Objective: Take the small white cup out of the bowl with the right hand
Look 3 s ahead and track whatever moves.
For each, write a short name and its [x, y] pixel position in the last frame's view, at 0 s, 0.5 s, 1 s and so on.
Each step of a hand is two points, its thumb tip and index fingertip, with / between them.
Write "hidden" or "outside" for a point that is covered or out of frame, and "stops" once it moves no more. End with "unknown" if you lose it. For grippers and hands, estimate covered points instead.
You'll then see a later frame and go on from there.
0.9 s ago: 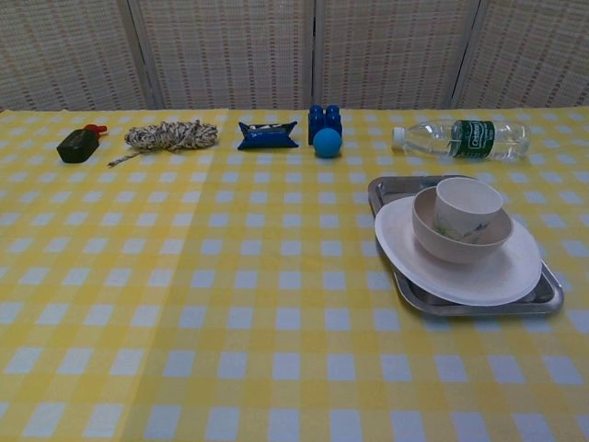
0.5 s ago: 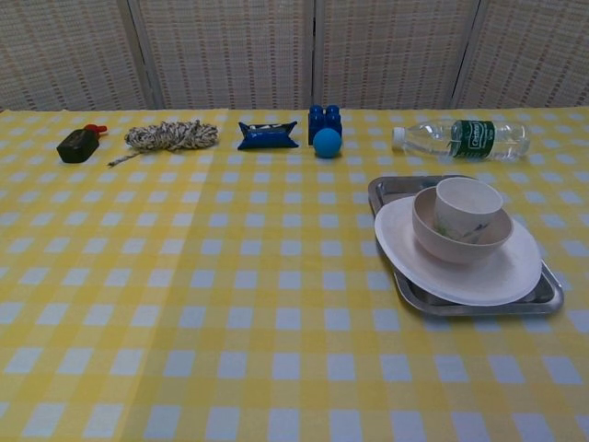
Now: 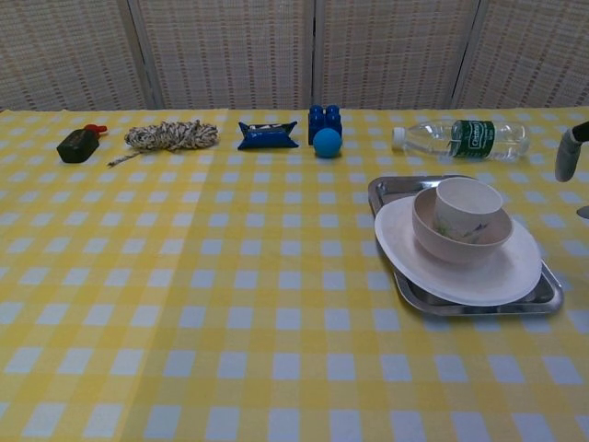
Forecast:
small white paper cup: [466, 215] [466, 215] [466, 214] [459, 186] [377, 198] [336, 227] [315, 246]
robot hand: [577, 213]/[562, 180] [517, 220]/[504, 191] [488, 226]/[489, 207] [473, 215]/[489, 205] [394, 235]/[411, 225] [352, 257]/[359, 245] [355, 269]/[315, 221]

